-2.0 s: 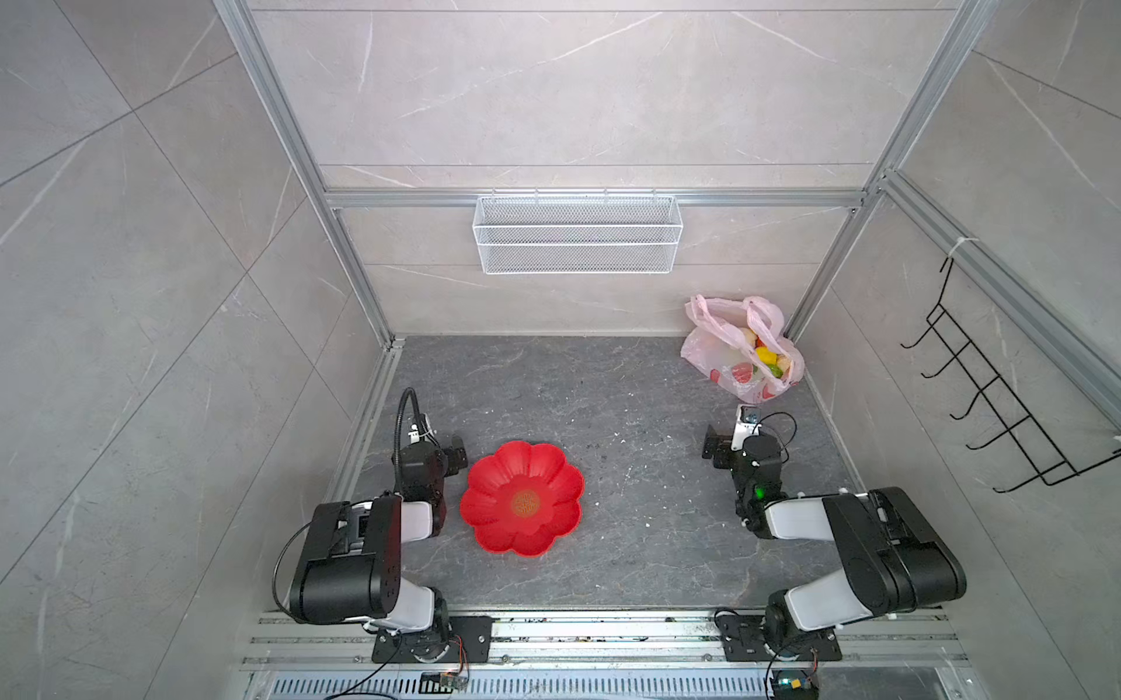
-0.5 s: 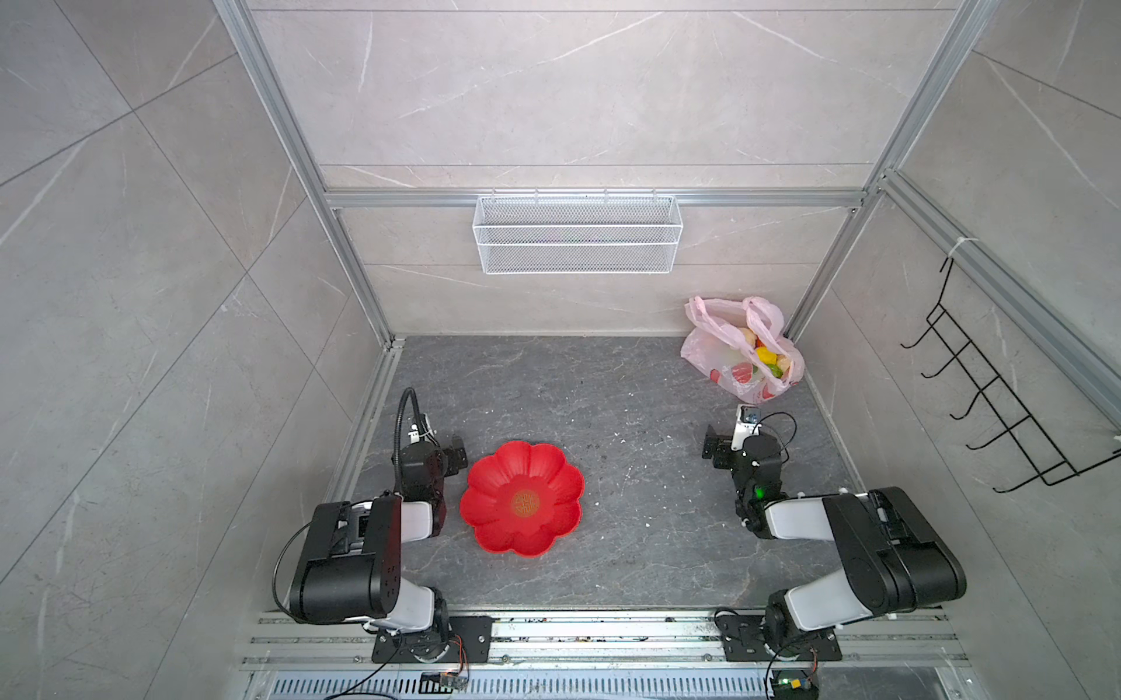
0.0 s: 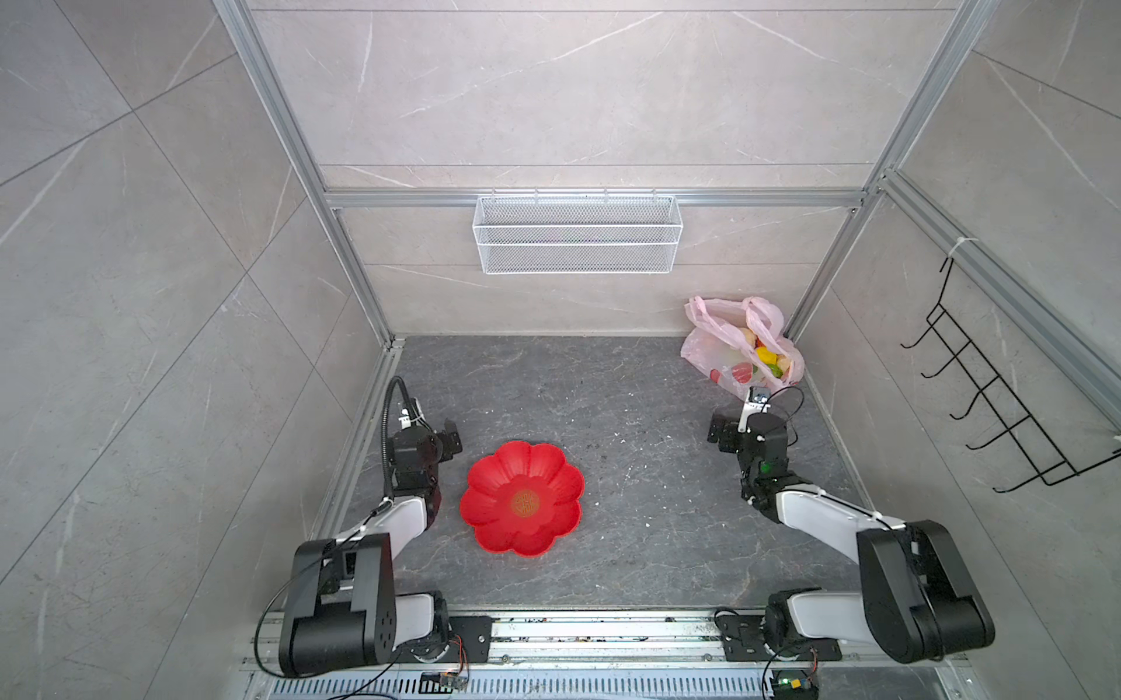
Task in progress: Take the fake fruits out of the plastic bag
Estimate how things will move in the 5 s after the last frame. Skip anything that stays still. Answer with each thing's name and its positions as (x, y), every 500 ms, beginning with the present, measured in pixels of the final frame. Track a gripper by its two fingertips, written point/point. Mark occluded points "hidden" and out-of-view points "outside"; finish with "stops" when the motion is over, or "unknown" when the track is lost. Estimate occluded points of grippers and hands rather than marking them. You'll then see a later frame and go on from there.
red flower-shaped bowl: (522, 497) (522, 497) (522, 497) (522, 497) (521, 497) (520, 497) (518, 499) (537, 489) (608, 483) (692, 478) (704, 478)
robot's left gripper: (404, 435)/(448, 423) (397, 430)/(435, 403) (414, 440)/(453, 413) (417, 452)/(456, 424) (416, 453)/(456, 426) (416, 454)/(455, 426) (416, 454)/(455, 426) (416, 454)/(455, 426) (420, 456)/(459, 429) (426, 453)/(464, 427) (431, 451)/(468, 425)
robot's right gripper: (716, 414)/(759, 419) (703, 398)/(741, 410) (624, 443)/(665, 445) (572, 479)/(591, 476) (564, 491)/(583, 489) (564, 498)/(580, 497) (565, 501)/(571, 501) (569, 492)/(571, 492) (666, 479)/(667, 479) (736, 498)/(741, 501) (751, 499)/(760, 505)

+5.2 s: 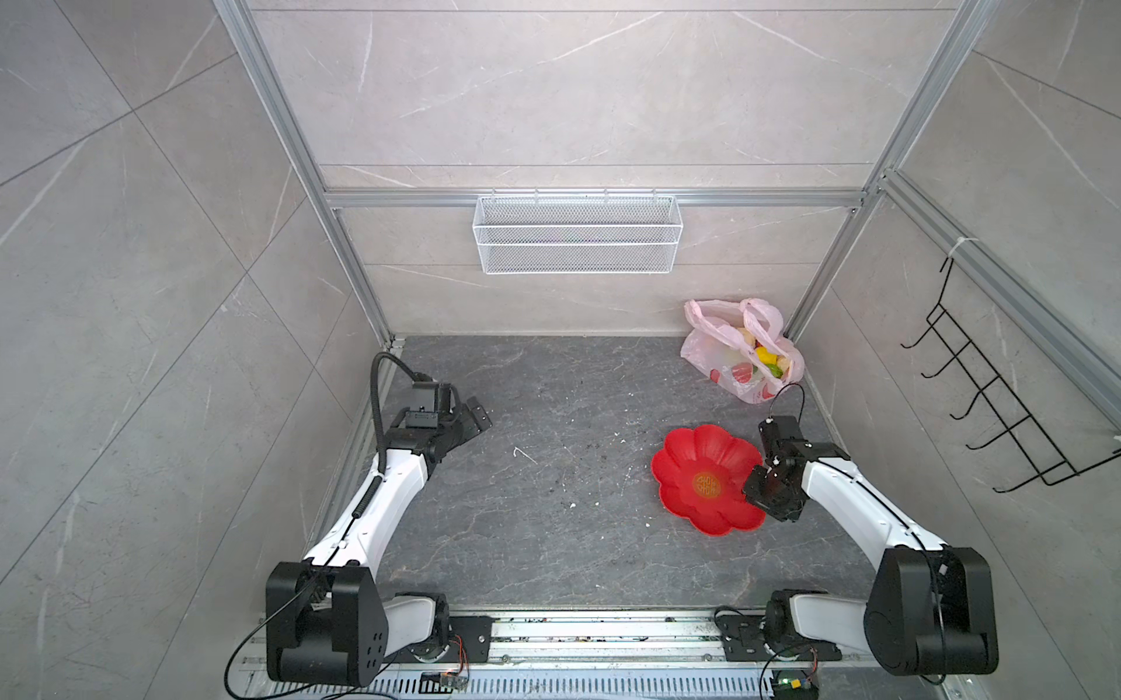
pink plastic bag: (743, 348) (743, 348) (743, 348) (743, 348) (743, 348) (743, 348) (743, 348) (713, 353) (648, 366) (581, 388) (564, 397)
yellow fake lemon: (765, 355) (765, 355) (765, 355) hidden hidden hidden hidden (744, 361) (687, 362) hidden hidden
robot's left gripper: (448, 436)/(485, 413) (560, 380)/(590, 371) (668, 339)/(697, 331) (655, 369)/(684, 360) (605, 375)/(637, 369) (582, 385)/(613, 378) (579, 382)/(609, 375) (566, 394)/(596, 385) (523, 414)/(555, 401) (488, 454)/(524, 439) (514, 448)/(551, 436)
robot's right gripper: (753, 503)/(767, 511) (765, 477)/(788, 490) (769, 452)/(793, 466) (743, 405)/(761, 413) (693, 341)/(716, 341) (681, 307)/(707, 302) (679, 312)/(689, 310) (660, 304)/(661, 304) (561, 338)/(561, 337) (496, 374)/(508, 369) (508, 377)/(539, 363)

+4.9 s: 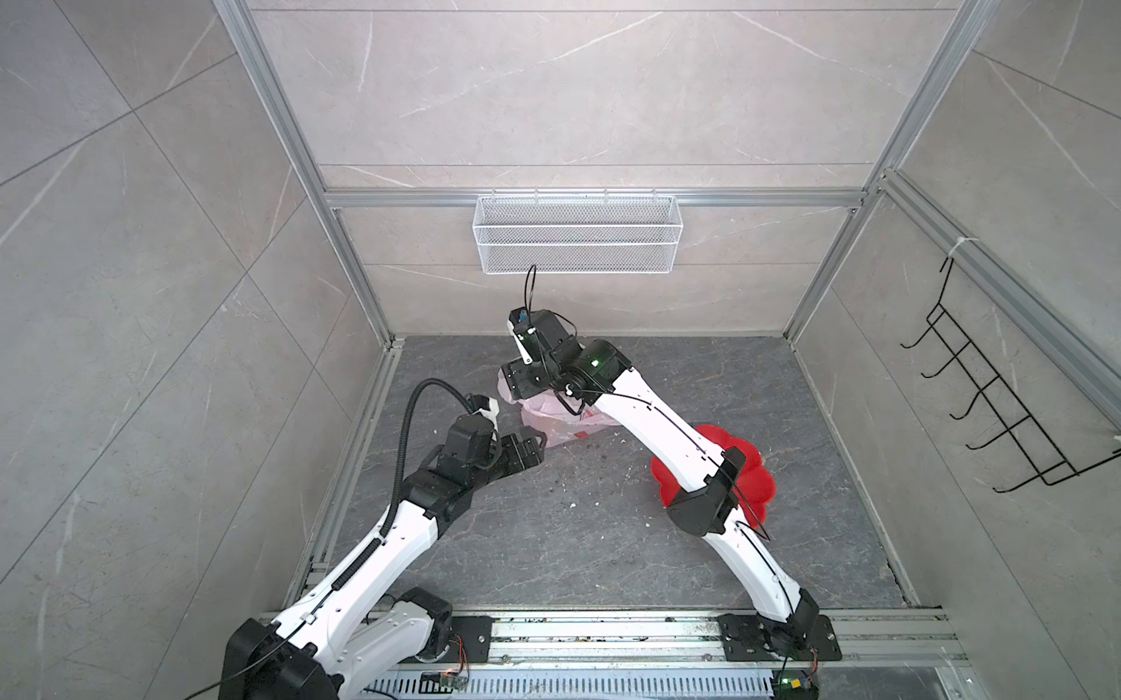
pink plastic bag: (564, 397) (566, 397) (569, 395) (567, 397) (566, 397) (563, 403) (550, 432) (540, 460) (543, 477) stops
green fake fruit with dark top: hidden (615, 402) (618, 404) (613, 404) (609, 402) (600, 405) (580, 438) (564, 466) (566, 476) stops
yellow fake lemon: hidden hidden hidden hidden hidden (586, 396) (566, 424) (550, 449) stops
beige round fake fruit: hidden hidden (564, 383) (564, 383) (565, 382) (561, 388) (538, 418) (520, 446) (520, 458) stops
red fake fruit: hidden hidden (578, 374) hidden hidden (576, 380) (560, 408) (546, 430) hidden (541, 444) (541, 444)
yellow fake banana: hidden hidden (557, 374) (557, 374) (559, 374) (554, 381) (522, 422) (496, 455) hidden (499, 464) (497, 464)
robot's left gripper: (508, 452)/(545, 438) (519, 434)/(556, 419) (529, 420)/(561, 404) (526, 417)/(553, 402) (526, 413)/(540, 404) (517, 400)/(517, 400) (469, 446)/(471, 445) (464, 508)/(465, 508) (466, 546)/(475, 541) (454, 498)/(488, 483) (437, 481)/(487, 465)
robot's right gripper: (507, 377)/(537, 364) (535, 380)/(568, 364) (584, 379)/(619, 364) (574, 391)/(605, 371) (573, 385)/(590, 373) (596, 366)/(599, 364) (577, 396)/(580, 395) (625, 412)/(628, 411) (636, 453)/(643, 450) (629, 446)/(636, 444) (625, 434)/(632, 432)

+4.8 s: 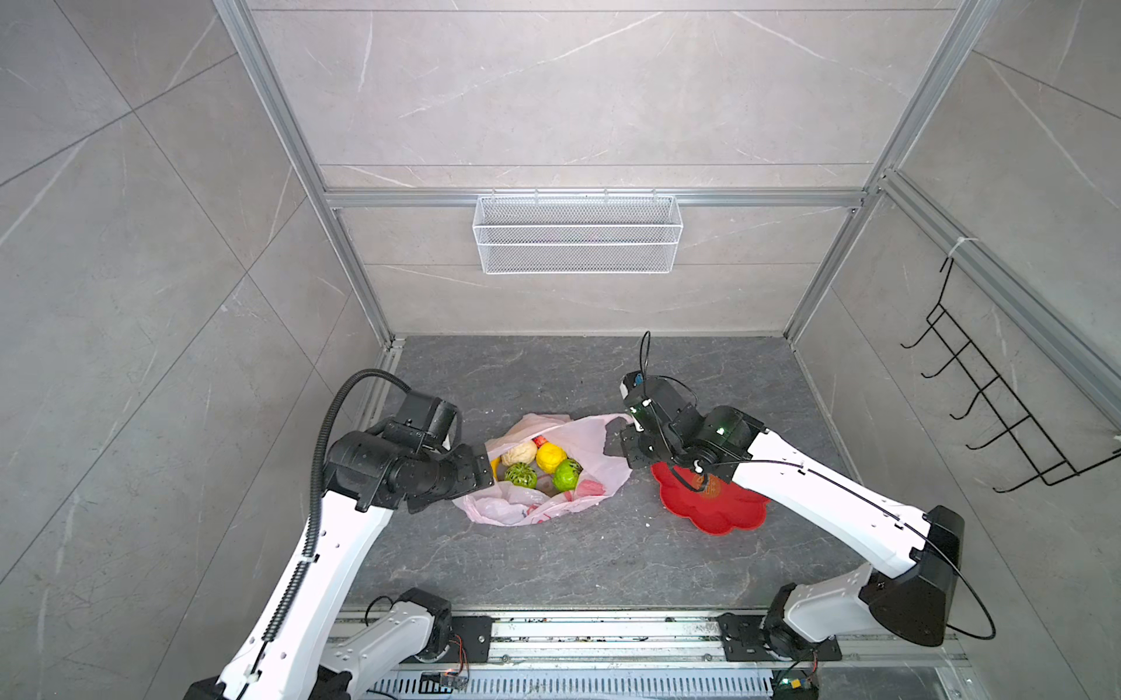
bumpy green fake custard apple: (520, 476) (520, 476) (520, 476) (520, 476) (517, 478) (527, 484) (543, 490) stops
yellow fake banana: (497, 464) (497, 464) (497, 464) (497, 464) (506, 448) (509, 444) (506, 455) stops
robot's left gripper: (444, 491)/(492, 473) (426, 449)/(480, 439) (453, 440)/(506, 440) (469, 449)/(515, 454) (506, 444)/(508, 445) (498, 402)/(500, 402) (492, 422)/(510, 424) (451, 421)/(504, 416) (430, 485)/(483, 473) (439, 510)/(485, 488) (481, 509)/(495, 502)
robot's right gripper: (627, 439)/(634, 437) (624, 435)/(630, 432) (625, 433)/(631, 431) (623, 434)/(629, 432) (622, 431)/(628, 429) (628, 428)/(634, 426) (626, 431)/(632, 429) (618, 427)/(624, 426) (610, 392)/(615, 391) stops

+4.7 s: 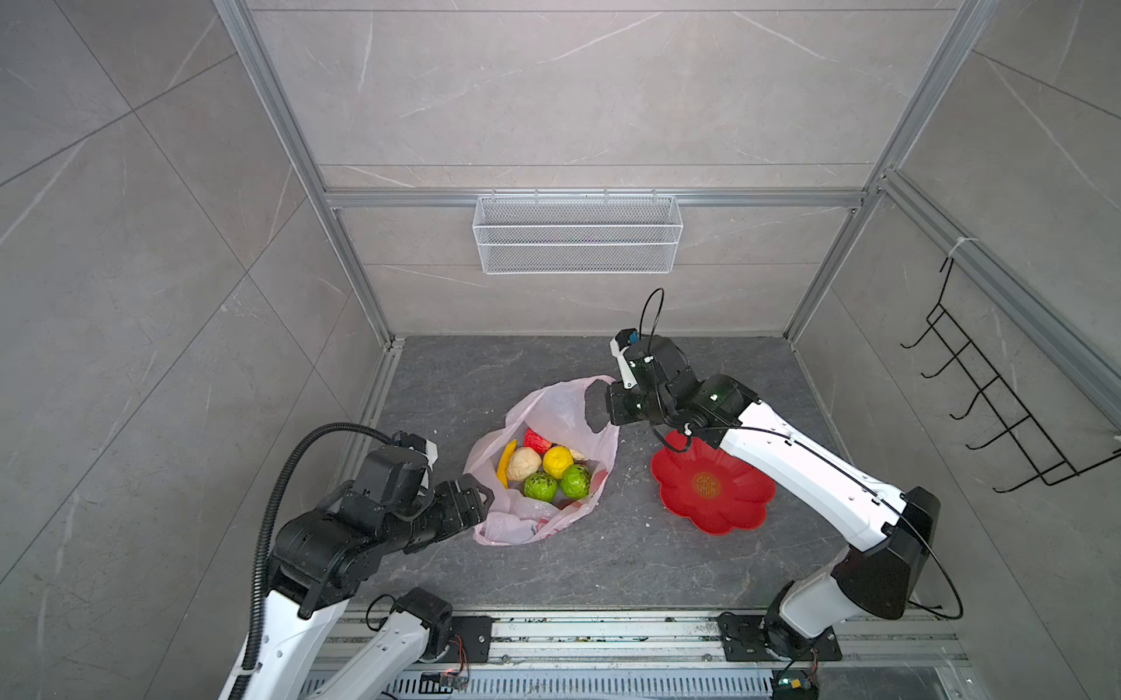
pink plastic bag: (545, 466) (543, 471) (541, 477) (540, 479) (540, 482) (543, 486) (549, 485) (553, 490) (554, 494) (554, 490) (556, 482)
robot's left gripper: (453, 516)/(494, 495) (492, 521)/(493, 520) (500, 533)/(501, 533) (506, 530)/(507, 529) (507, 532)/(508, 532) (519, 539)/(520, 539) (523, 544)/(524, 544) (522, 541)/(523, 541) (520, 539)/(521, 539) (525, 532)/(526, 532) (531, 523)/(532, 522)
robot's right gripper: (606, 397)/(611, 396) (616, 414)/(624, 413) (627, 429)/(650, 420) (515, 477)/(526, 468) (539, 464)/(548, 460) (572, 439)/(579, 436) (548, 474)/(557, 469) (550, 510)/(557, 505) (571, 537)/(577, 532) (572, 504)/(589, 495) (568, 492)/(593, 481)

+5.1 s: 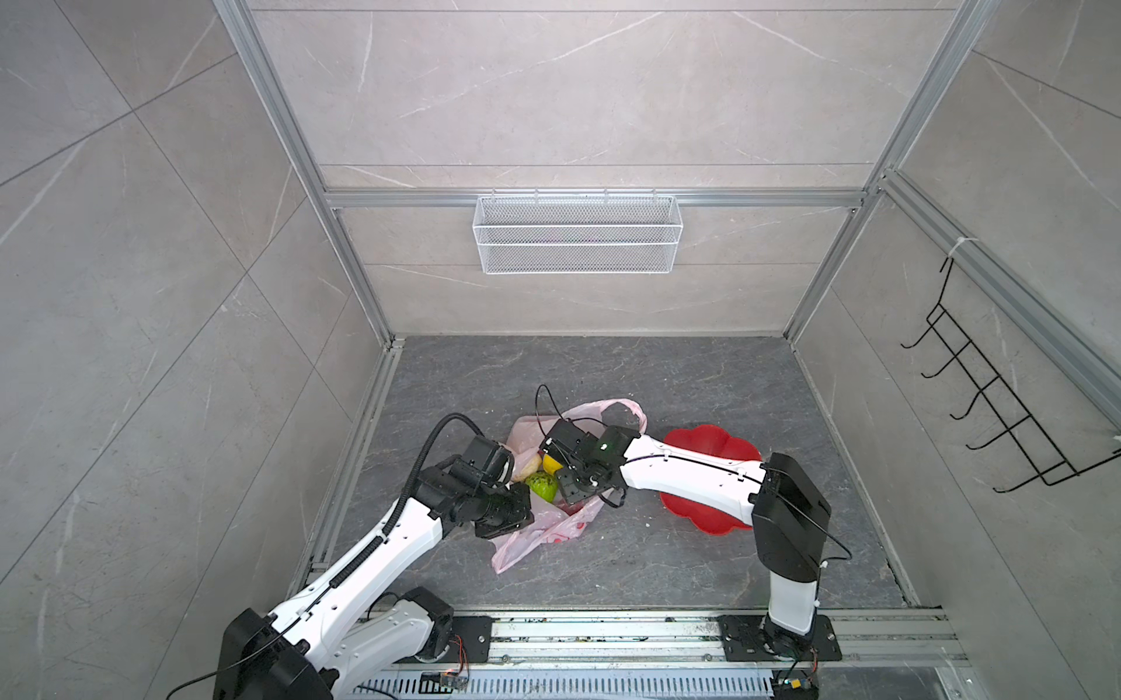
green fake fruit with dark top: hidden hidden hidden hidden hidden hidden (573, 485) (573, 485) (572, 479) (572, 474) (577, 461)
robot's left gripper: (532, 521)/(533, 520) (542, 518)/(543, 517) (546, 521)/(547, 521) (547, 519)/(548, 519) (548, 518)/(549, 518) (548, 518)/(549, 517) (548, 519)/(549, 518) (547, 518)/(548, 518) (541, 513)/(542, 513) (539, 498)/(540, 497) (540, 483)/(541, 483)
robot's right gripper: (566, 489)/(592, 478) (583, 511)/(611, 501) (570, 495)/(601, 484) (563, 491)/(594, 482) (564, 485)/(597, 477) (562, 482)/(595, 476) (556, 481)/(588, 475) (559, 480)/(585, 475) (558, 471)/(584, 465) (556, 475)/(582, 467) (565, 471)/(590, 462)

